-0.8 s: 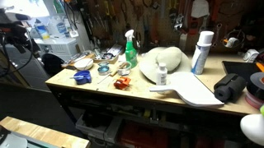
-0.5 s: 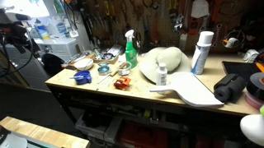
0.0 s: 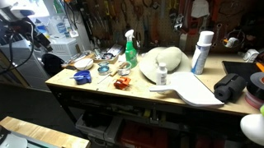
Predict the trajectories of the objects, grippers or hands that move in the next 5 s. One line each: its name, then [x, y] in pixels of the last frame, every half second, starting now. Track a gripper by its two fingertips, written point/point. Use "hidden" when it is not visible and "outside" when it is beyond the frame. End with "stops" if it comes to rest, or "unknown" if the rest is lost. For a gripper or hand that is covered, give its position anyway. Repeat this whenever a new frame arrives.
translucent light blue cup: [104, 67] [104, 67] [104, 67] [104, 67] [104, 67] [104, 67] [104, 67] [104, 67] [102, 65] [99, 60] [96, 56]
gripper: [51, 51]/[40, 48] [76, 55]/[69, 54] [77, 55]/[70, 53] [87, 57]/[79, 58] [93, 59]/[84, 60] [94, 59]/[86, 59] [100, 62]/[93, 61] [103, 64]/[98, 63] [102, 65]/[101, 65] [104, 62]/[104, 62] [99, 54]/[99, 54]

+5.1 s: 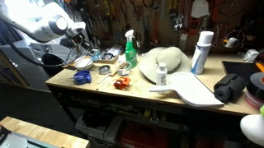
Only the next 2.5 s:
translucent light blue cup: [95, 55] [79, 52] [78, 56] [79, 60] [81, 63] [81, 64]
gripper: [94, 53]/[93, 53] [77, 49]/[76, 49] [76, 54]/[75, 54] [77, 58]/[76, 58] [79, 61]/[77, 61] [81, 60]/[75, 58]

